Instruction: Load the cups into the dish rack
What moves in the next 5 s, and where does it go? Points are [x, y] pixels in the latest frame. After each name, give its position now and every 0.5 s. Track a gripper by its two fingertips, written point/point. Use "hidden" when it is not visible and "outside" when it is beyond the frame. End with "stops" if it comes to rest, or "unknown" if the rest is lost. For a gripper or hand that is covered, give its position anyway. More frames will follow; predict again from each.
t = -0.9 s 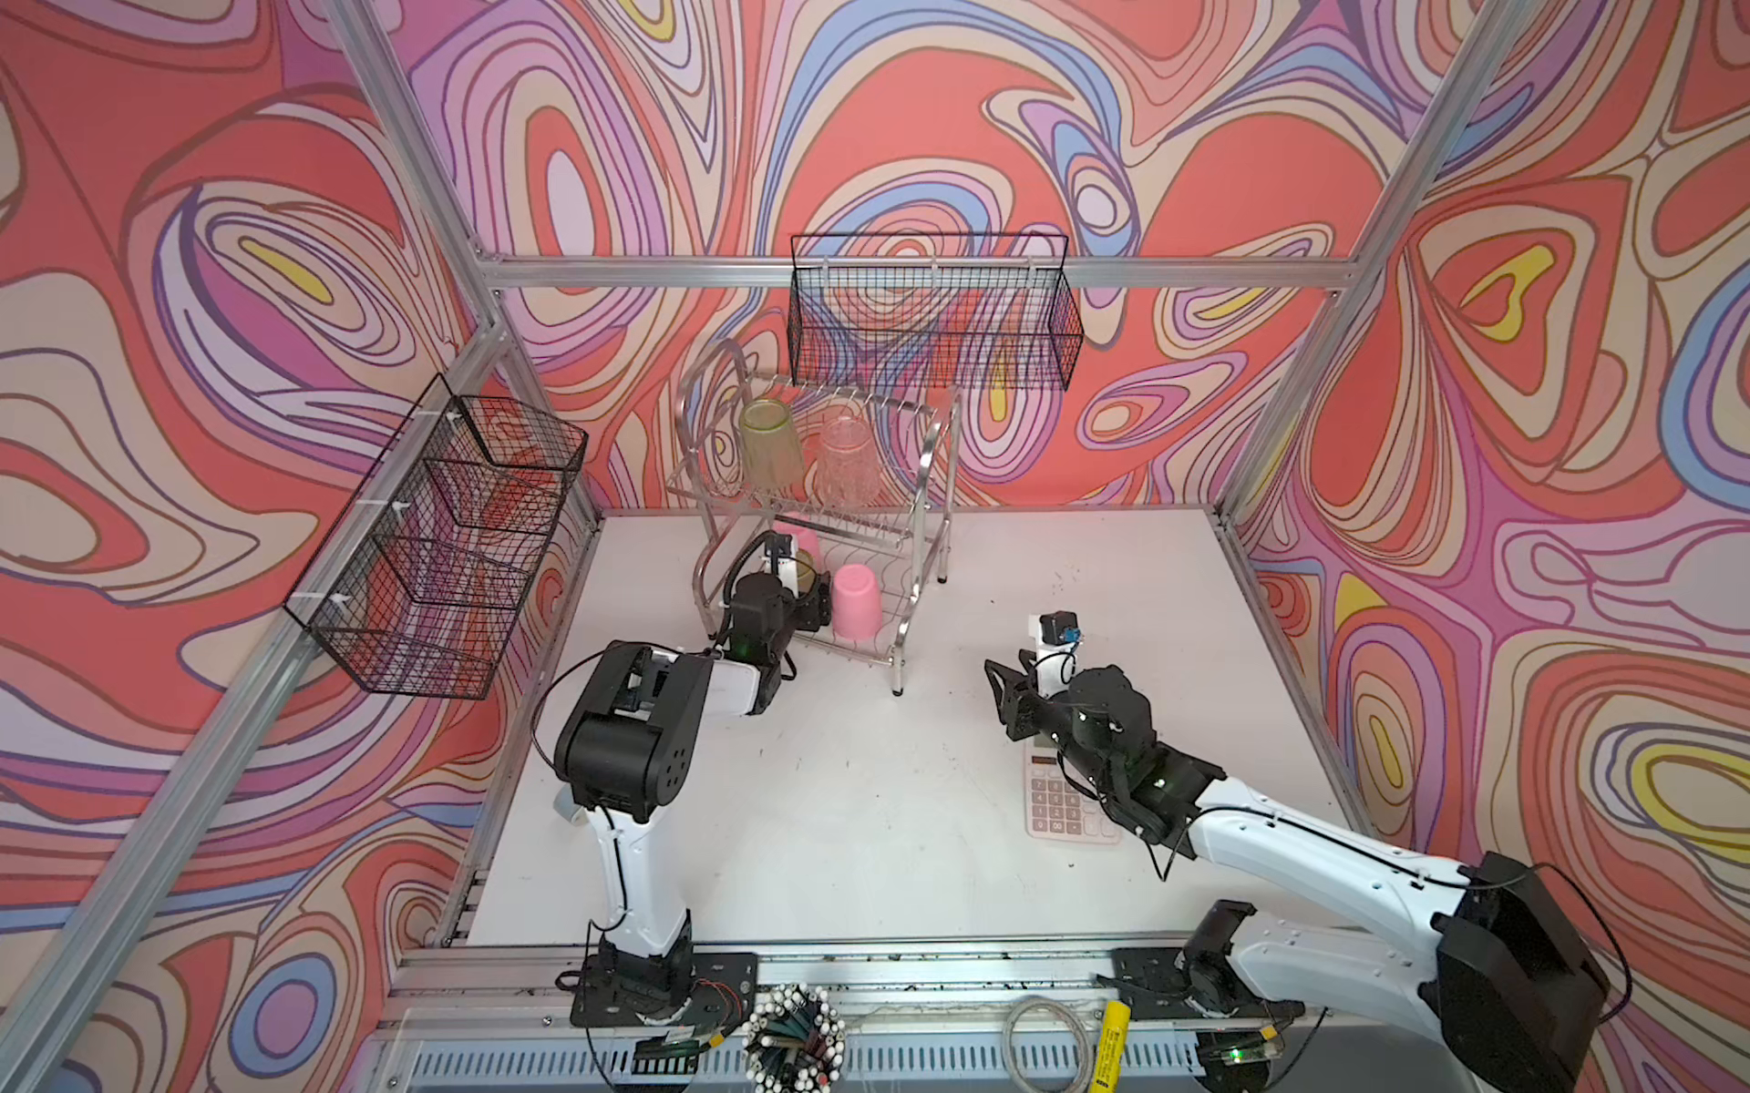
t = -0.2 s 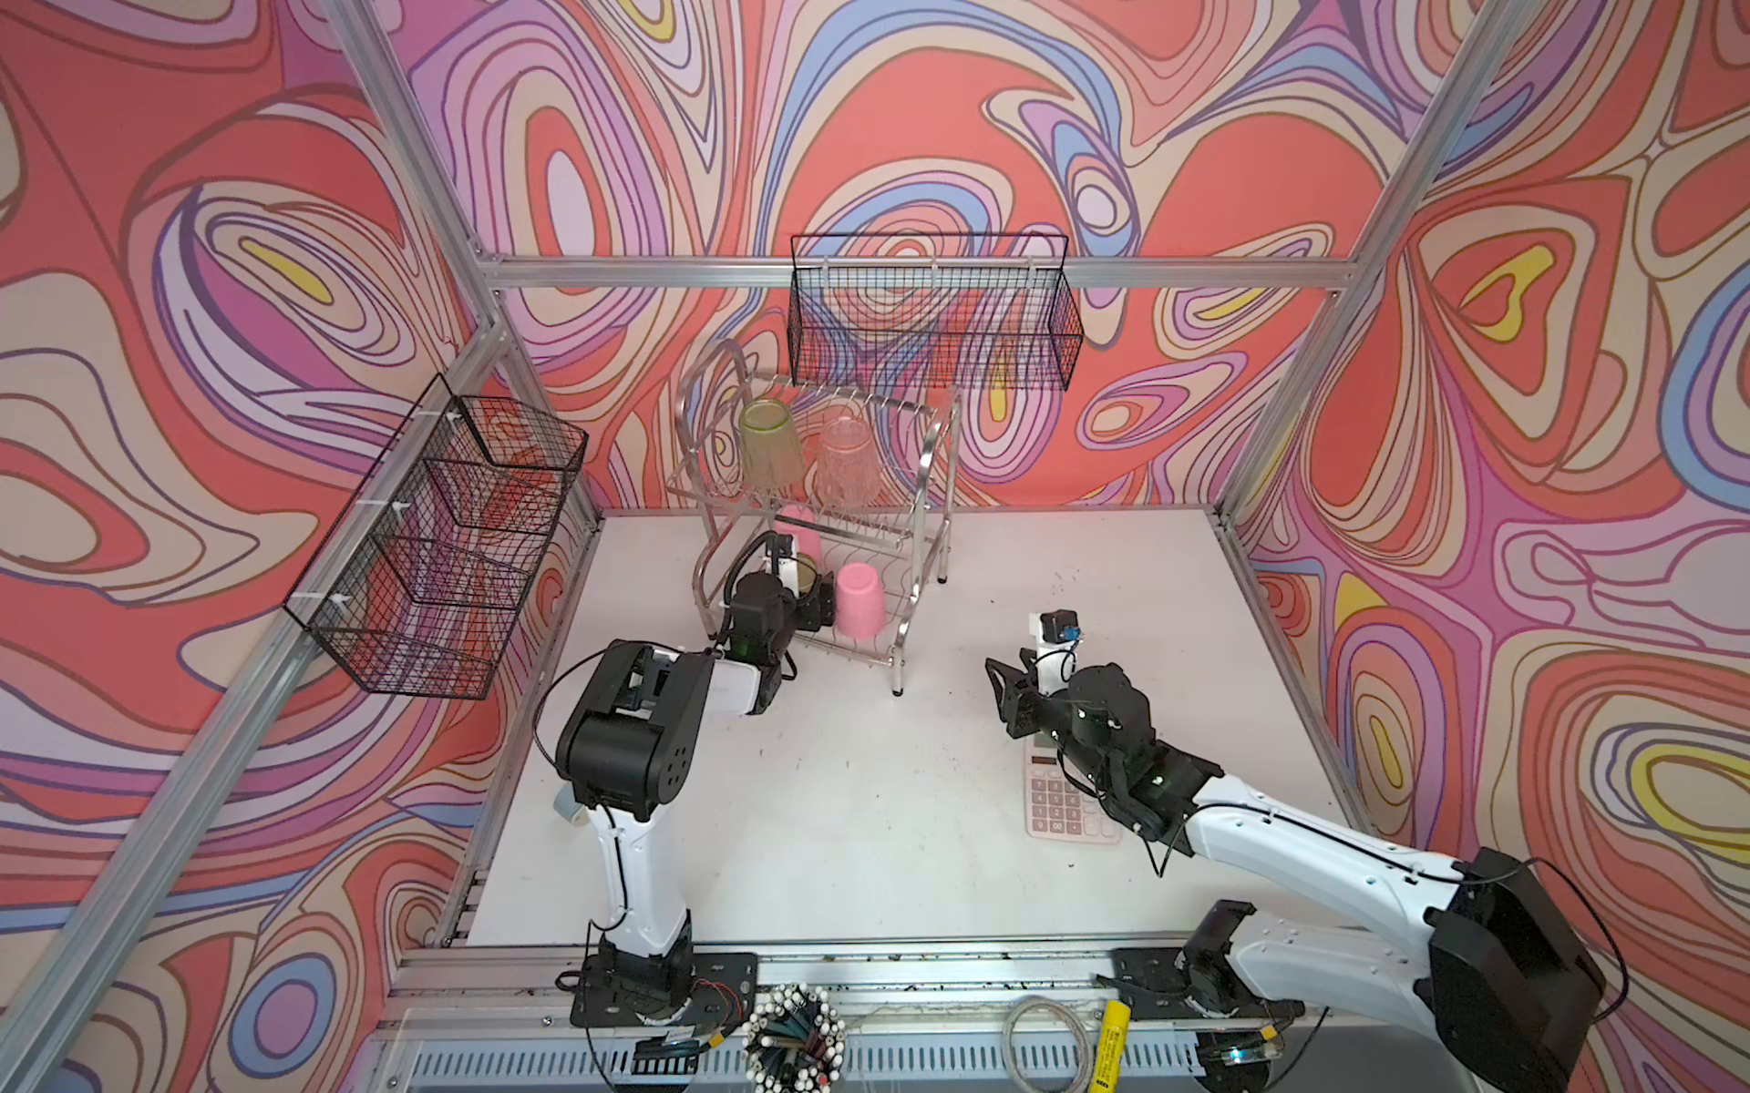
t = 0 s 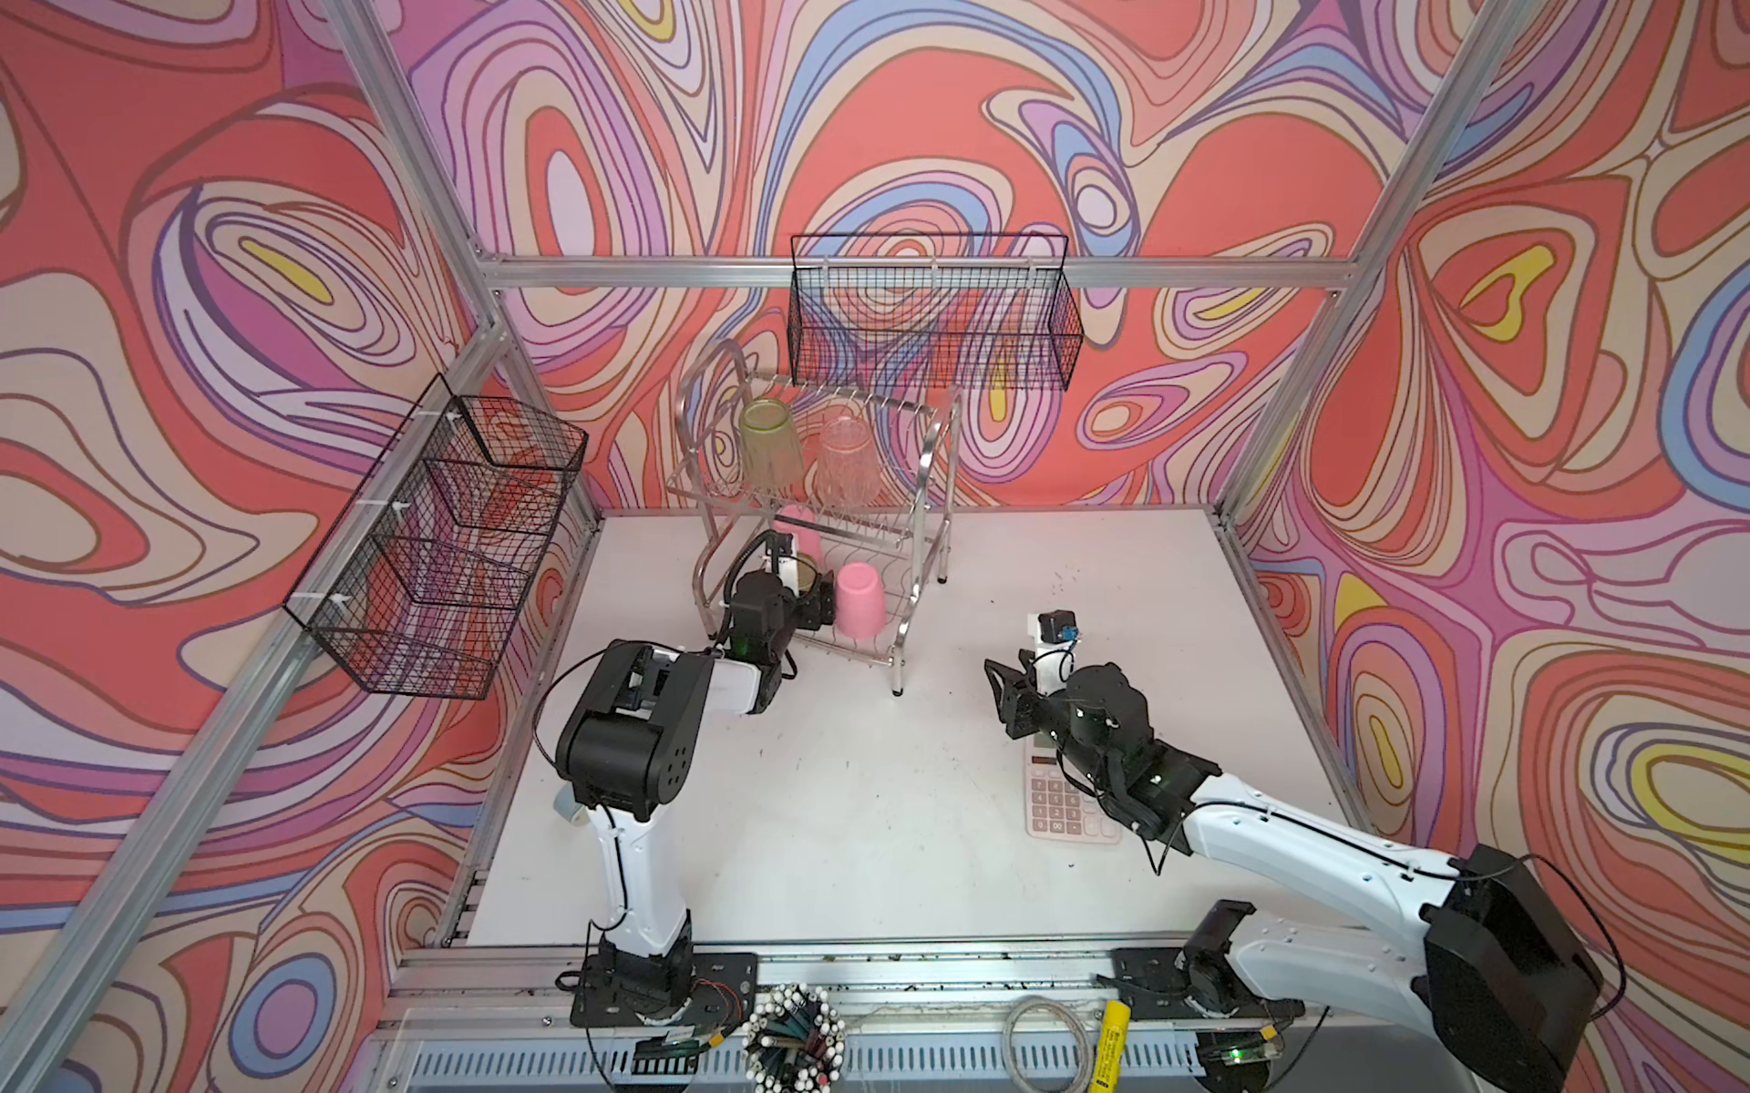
robot's left gripper: [780, 567]/[833, 573] [780, 563]/[833, 570] [776, 559]/[830, 565] [769, 571]/[823, 577] [754, 585]/[810, 588] [727, 603]/[794, 597] [680, 616]/[755, 603] [631, 663]/[706, 646] [651, 671]/[721, 658] stops
robot's right gripper: [987, 663]/[1017, 655] [986, 664]/[1016, 656] [986, 663]/[1016, 655] [988, 665]/[1018, 657] [987, 664]/[1017, 656] [1005, 648]/[1053, 639] [1060, 609]/[1128, 612] [1126, 614]/[1197, 629] [1136, 638]/[1203, 655] [1131, 630]/[1196, 644] [1119, 627]/[1182, 639]

